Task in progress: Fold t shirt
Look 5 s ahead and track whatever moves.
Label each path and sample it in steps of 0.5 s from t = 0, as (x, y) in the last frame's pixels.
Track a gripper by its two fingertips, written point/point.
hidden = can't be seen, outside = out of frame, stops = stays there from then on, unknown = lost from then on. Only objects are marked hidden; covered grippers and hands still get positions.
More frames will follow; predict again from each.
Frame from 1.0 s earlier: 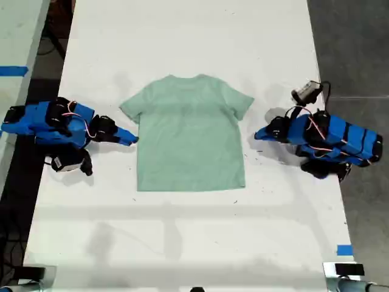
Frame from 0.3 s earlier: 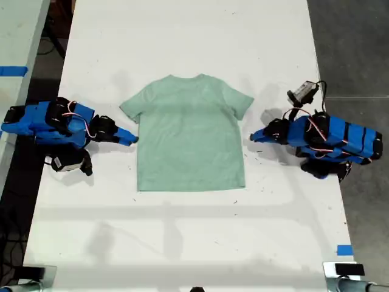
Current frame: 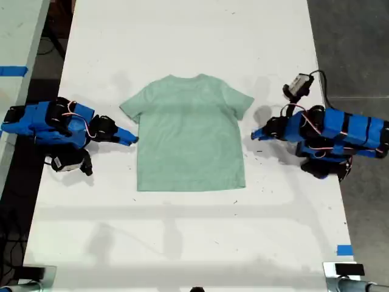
robot's right gripper: (260, 138)/(257, 137) (256, 112)/(246, 108) (254, 102)/(246, 98) (251, 100)/(250, 100) (201, 107)/(200, 107) (226, 104)/(224, 104) (259, 138)/(258, 138) stops

